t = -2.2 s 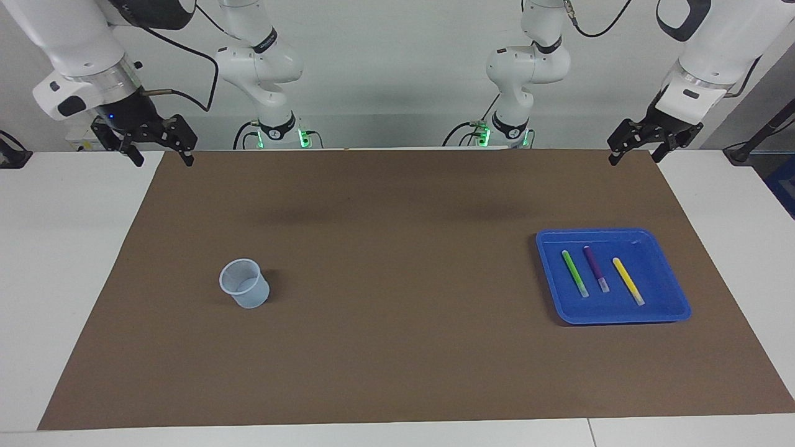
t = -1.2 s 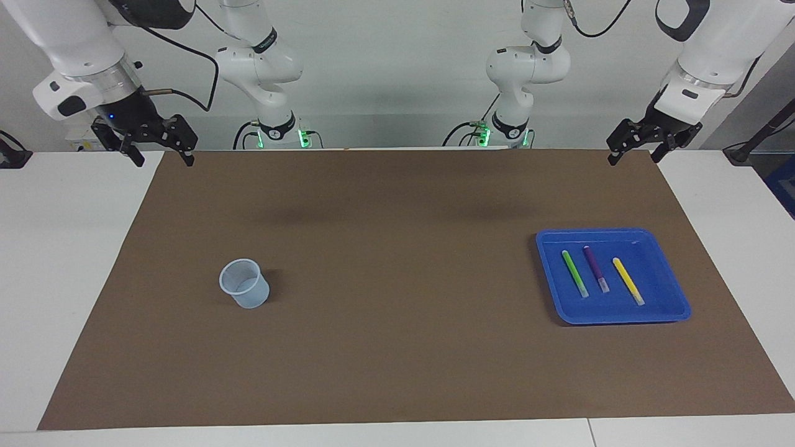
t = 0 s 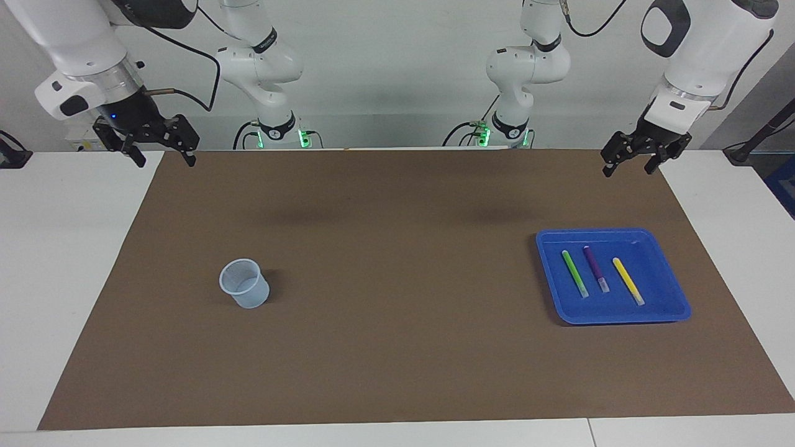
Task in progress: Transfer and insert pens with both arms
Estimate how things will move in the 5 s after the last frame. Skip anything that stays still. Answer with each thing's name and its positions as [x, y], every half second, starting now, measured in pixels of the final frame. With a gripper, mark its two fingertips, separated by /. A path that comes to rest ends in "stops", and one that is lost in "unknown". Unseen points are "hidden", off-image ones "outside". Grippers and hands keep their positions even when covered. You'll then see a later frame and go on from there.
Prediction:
robot's left gripper: [609, 174]/[648, 171] [603, 187]/[642, 184] [591, 225]/[629, 223] [580, 262]/[615, 259] [580, 272]/[612, 268] [574, 275]/[603, 271] [570, 277]/[596, 273] [572, 283]/[593, 280] [573, 286]/[590, 283] stops

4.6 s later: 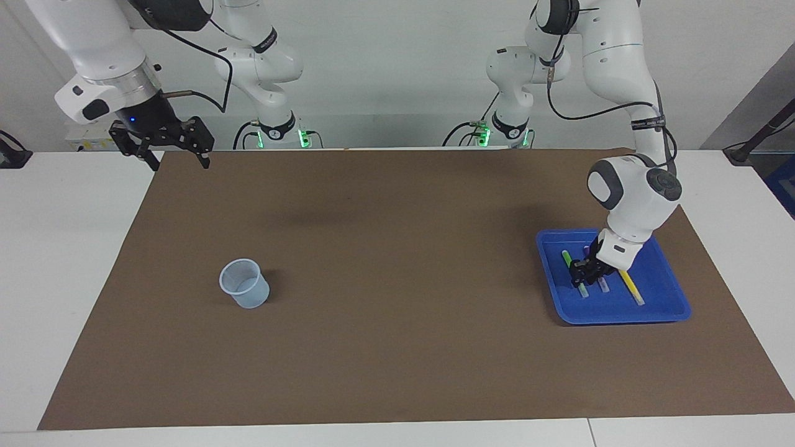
green pen: [575, 273] [576, 273] [576, 270] [580, 266] [541, 254] [500, 248] [437, 241] [400, 233] [384, 229] stops
robot's left gripper: [575, 287]/[587, 284] [579, 287]/[585, 286] [578, 283]/[583, 282] [582, 276]/[587, 275] [551, 267]/[554, 264] [490, 260]/[490, 256] [438, 253]/[437, 248] [409, 246]/[408, 240] [384, 237]/[383, 232] stops
robot's right gripper: [157, 167]/[205, 164] [157, 166]/[205, 164] [157, 166]/[205, 164] [166, 169]/[213, 165] [183, 172]/[226, 168] [243, 186]/[277, 187] [289, 194]/[314, 200] [325, 202]/[346, 211] [358, 225]/[374, 236] [364, 224]/[379, 235] [370, 209]/[386, 219]

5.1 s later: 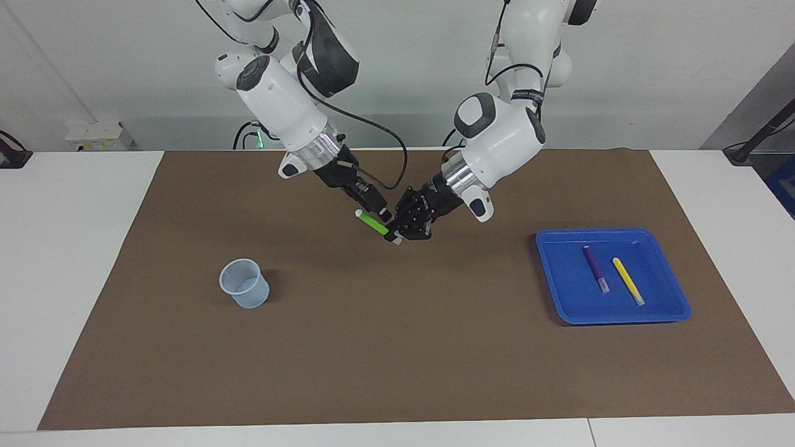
green pen: [379, 227] [379, 228] [380, 228] [380, 228] [380, 228] [380, 228] [380, 229] [355, 235] [292, 245] [247, 251] [225, 259]
robot's left gripper: [387, 239]/[386, 234] [388, 240]/[386, 234] [388, 240]/[387, 235] [388, 240]/[387, 235] [388, 241]/[387, 235] [388, 241]/[387, 235] [415, 254]/[406, 228] [454, 251]/[458, 224] [471, 246]/[486, 226] [520, 246]/[544, 232] [558, 249]/[585, 239]
robot's right gripper: [370, 208]/[386, 217] [361, 211]/[379, 218] [358, 212]/[377, 219] [358, 216]/[372, 221] [364, 220]/[371, 223] [366, 221]/[370, 223] [365, 222]/[369, 223] [328, 231]/[334, 232] [269, 242]/[276, 241] [233, 245]/[242, 243] [211, 254]/[220, 252]

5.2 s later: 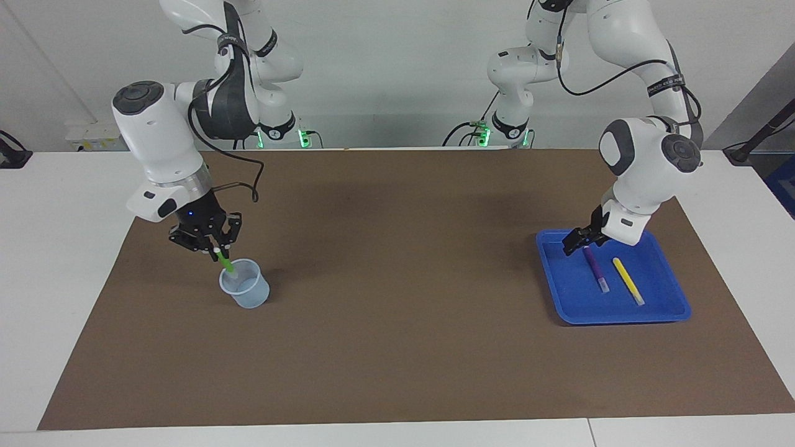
green pen: [225, 262] [232, 268] [247, 279] [239, 279] stops
purple pen: [596, 268] [596, 268] [596, 268] [596, 268] [596, 268] [596, 268] [598, 266] [589, 258] [545, 251] [506, 246] [450, 240]
robot's left gripper: [568, 254]/[597, 245] [595, 271]/[625, 264] [596, 281]/[624, 275] [596, 281]/[615, 277] [594, 283]/[610, 279] [599, 282]/[605, 281] [602, 277]/[607, 276] [597, 273]/[602, 272] [547, 264]/[550, 261] [490, 255]/[491, 250] [434, 250]/[433, 244]
robot's right gripper: [216, 257]/[225, 255] [223, 262]/[231, 260] [228, 262]/[242, 259] [212, 260]/[253, 251] [224, 239]/[264, 232] [264, 226]/[304, 222] [295, 215]/[334, 214] [310, 211]/[347, 212] [311, 211]/[347, 213] [324, 209]/[356, 213] [351, 208]/[379, 214]

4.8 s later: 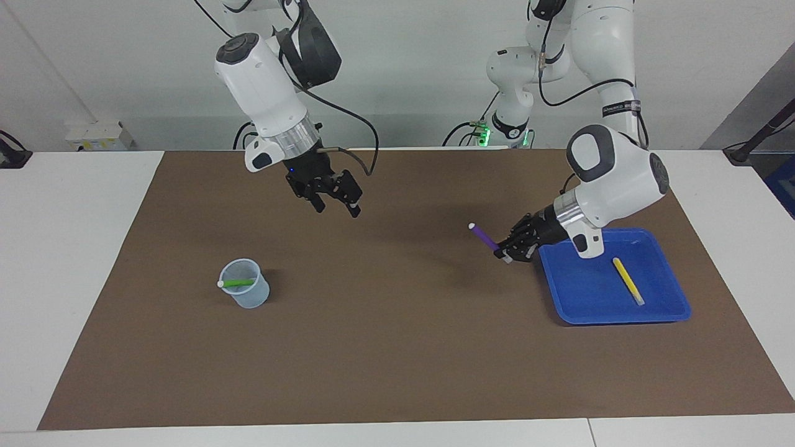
purple pen: [491, 243] [414, 237] [401, 232] [401, 232] [401, 232] [401, 232] [398, 231] [329, 236] [267, 236] [225, 243] [225, 257]
robot's left gripper: [456, 253]/[456, 248] [421, 249]/[420, 243] [408, 245]/[408, 239] [408, 244]/[408, 238] [408, 244]/[408, 238] [409, 246]/[408, 237] [429, 254]/[423, 222] [434, 248]/[432, 218] [474, 250]/[478, 223] [494, 244]/[515, 225] [538, 244]/[564, 231]
robot's right gripper: [338, 209]/[368, 214] [363, 210]/[390, 215] [372, 219]/[396, 223] [379, 223]/[391, 225] [384, 223]/[389, 224] [384, 223]/[389, 224] [374, 225]/[381, 225] [322, 233]/[330, 232] [256, 237]/[264, 235] [210, 238]/[219, 235] [218, 258]/[226, 256]

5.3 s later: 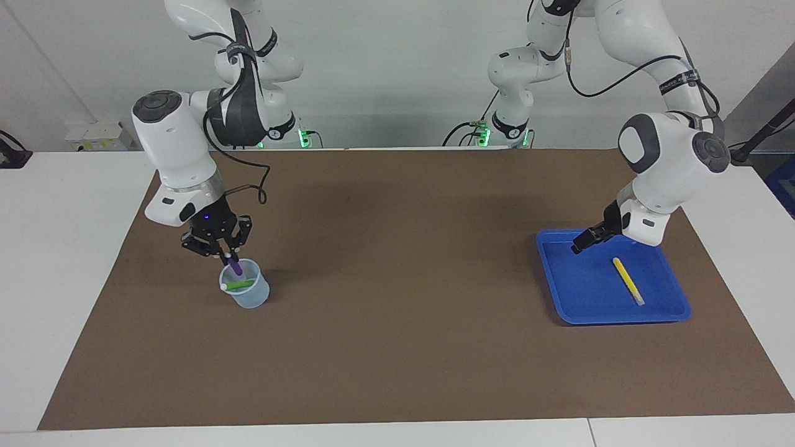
purple pen: [232, 262] [241, 270] stops
yellow pen: [629, 282] [629, 282] [629, 282] [629, 282] [627, 282] [625, 280] [622, 273] [594, 258] [549, 241] [473, 229] [436, 232]
robot's left gripper: [574, 251]/[600, 239] [612, 276]/[640, 265] [625, 288]/[653, 279] [623, 291]/[649, 283] [624, 290]/[636, 287] [625, 284]/[630, 283] [616, 283]/[621, 282] [594, 263]/[597, 260] [526, 245]/[529, 242] [475, 237]/[476, 231] [439, 241]/[439, 235]
robot's right gripper: [226, 261]/[234, 258] [227, 263]/[237, 260] [214, 254]/[255, 243] [241, 226]/[284, 218] [247, 222]/[289, 215] [254, 214]/[295, 206] [266, 209]/[305, 203] [301, 198]/[335, 196] [321, 194]/[348, 197] [349, 198]/[371, 206] [374, 201]/[396, 210]

